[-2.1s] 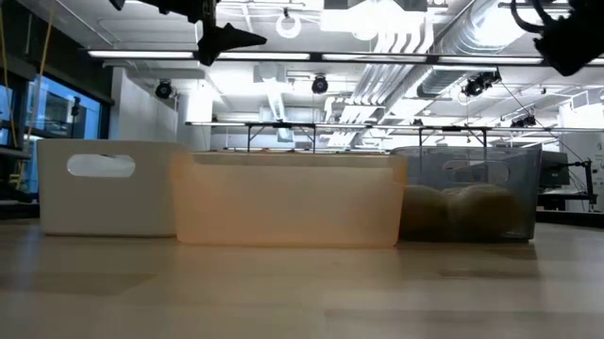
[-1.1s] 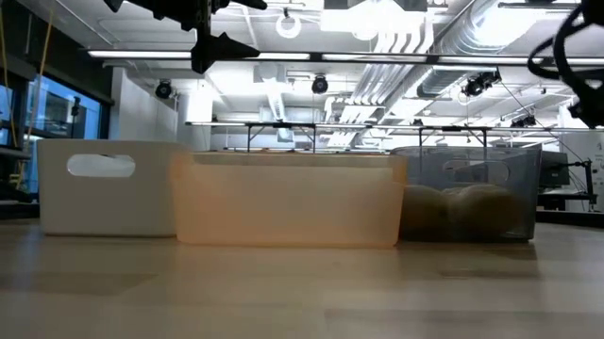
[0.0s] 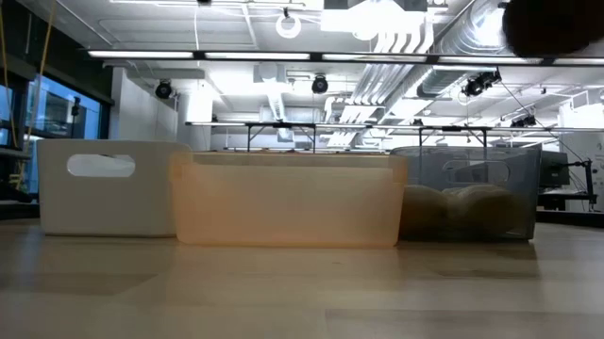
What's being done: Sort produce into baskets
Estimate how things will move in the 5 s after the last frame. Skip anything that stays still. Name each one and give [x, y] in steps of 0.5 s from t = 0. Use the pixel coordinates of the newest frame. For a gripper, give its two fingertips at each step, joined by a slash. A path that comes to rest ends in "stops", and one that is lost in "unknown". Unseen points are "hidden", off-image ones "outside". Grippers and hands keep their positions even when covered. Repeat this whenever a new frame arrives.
large red apple: [555, 13] [327, 69] [280, 107] [261, 155] [258, 199] [270, 200] stops
robot's left gripper: outside outside outside outside outside outside [246, 38]/[262, 10] [275, 58]/[287, 34] [273, 64]/[284, 41] [273, 65]/[283, 41] [271, 24]/outside
robot's right gripper: [515, 8]/[525, 55] [289, 54]/[314, 90] [234, 93]/[266, 140] [238, 96]/[277, 155] [272, 44]/[305, 116] [411, 119]/[439, 109] [445, 175]/[483, 172] [464, 175]/[505, 171] [470, 205]/[510, 200] [471, 209]/[509, 202] [444, 183]/[471, 181]

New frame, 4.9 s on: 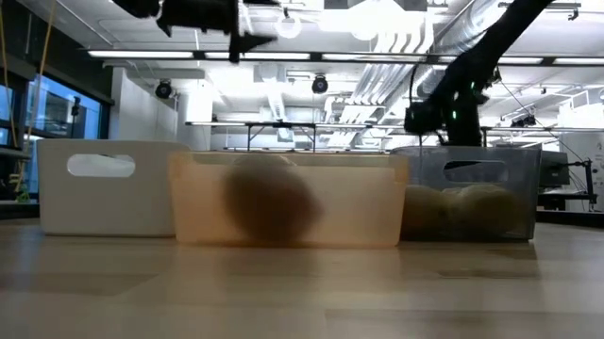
red apple: hidden [359, 117] [335, 100] [326, 92] hidden hidden hidden hidden hidden hidden hidden
red apple: hidden hidden hidden hidden hidden hidden hidden hidden hidden [218, 81] [272, 98]
robot's left gripper: [278, 37]/[281, 6] [258, 13]/outside [273, 2]/outside outside [219, 47]/[237, 19] [117, 159]/[145, 167] [99, 182]/[130, 192] [86, 202]/[120, 211] [131, 184]/[153, 185] [217, 107]/[235, 87] [285, 121]/[302, 93]
robot's right gripper: [460, 201]/[488, 197] [343, 111]/[358, 129] [316, 87]/[334, 119] [302, 84]/[326, 124] [316, 44]/[329, 83] [344, 46]/[356, 79] [348, 49]/[360, 84] [349, 43]/[360, 81] [348, 42]/[360, 81] [349, 48]/[360, 82] [355, 61]/[367, 91]

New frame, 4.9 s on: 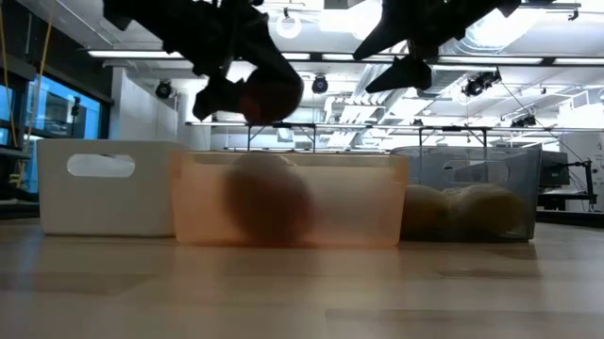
red apple: [271, 95] [277, 108] hidden hidden hidden hidden hidden hidden hidden hidden hidden
dark red apple: hidden hidden hidden hidden hidden hidden hidden [34, 13] [277, 89] hidden hidden
robot's left gripper: [281, 118]/[299, 88] [288, 127]/[304, 100] [283, 75]/[291, 31] [160, 54]/outside outside outside outside [76, 42]/[40, 3] [288, 102]/[302, 89] [297, 160]/[312, 156] [309, 134]/[325, 114]
robot's right gripper: [355, 60]/[366, 90] [355, 60]/[367, 91] [354, 63]/[368, 92] [355, 68]/[370, 94] [356, 73]/[373, 96] [362, 81]/[378, 102] [363, 83]/[380, 103] [364, 88]/[386, 104] [369, 68]/[392, 91] [390, 48]/[410, 74] [392, 51]/[411, 78]

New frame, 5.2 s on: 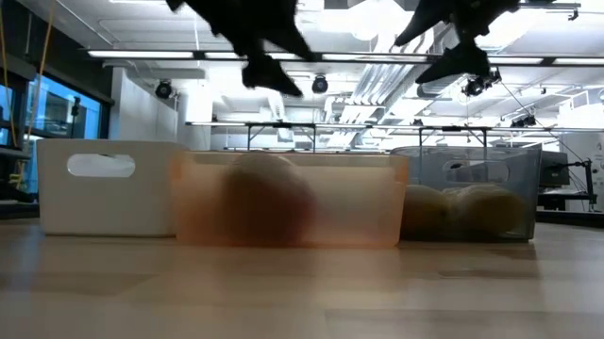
robot's left gripper: [303, 96]/[314, 63] [281, 43]/[293, 8] [291, 25]/outside [291, 26]/outside [288, 28]/outside [282, 31]/[301, 8] [281, 32]/[300, 10] [281, 33]/[300, 10] [275, 29]/[293, 7] outside outside
robot's right gripper: [398, 47]/[417, 82] [581, 91]/outside outside outside outside outside outside outside outside outside [304, 47]/[313, 62]

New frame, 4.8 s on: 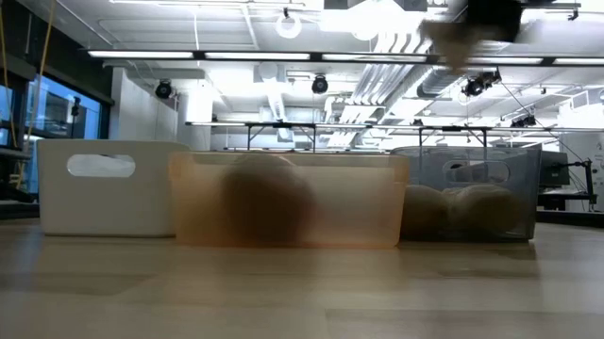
white garlic bulb: [453, 43] [206, 69] hidden hidden hidden hidden hidden hidden hidden hidden hidden
robot's right gripper: [451, 46]/[454, 63] [199, 56]/[209, 73] [181, 68]/[207, 106] [282, 74]/[291, 122] outside outside outside outside outside outside outside

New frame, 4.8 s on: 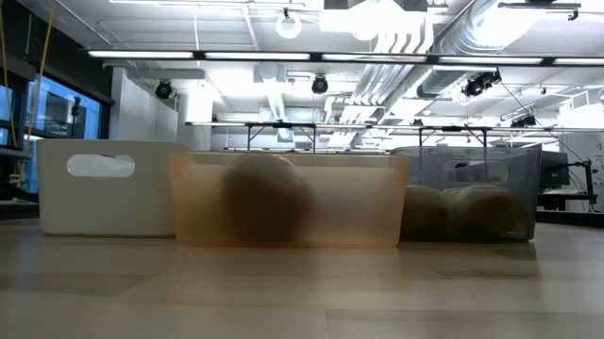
white garlic bulb: hidden hidden hidden hidden [193, 7] [164, 67] hidden hidden hidden hidden hidden
robot's left gripper: outside outside outside outside outside outside outside outside [224, 36]/[241, 11] [283, 132]/[302, 111] [254, 105]/[273, 87]
robot's right gripper: outside outside outside outside outside/[210, 3] [138, 51]/[157, 68] [154, 69]/[182, 99] [301, 69]/[324, 78] [423, 125]/[454, 132] [437, 167]/[462, 168] [455, 193]/[478, 194]

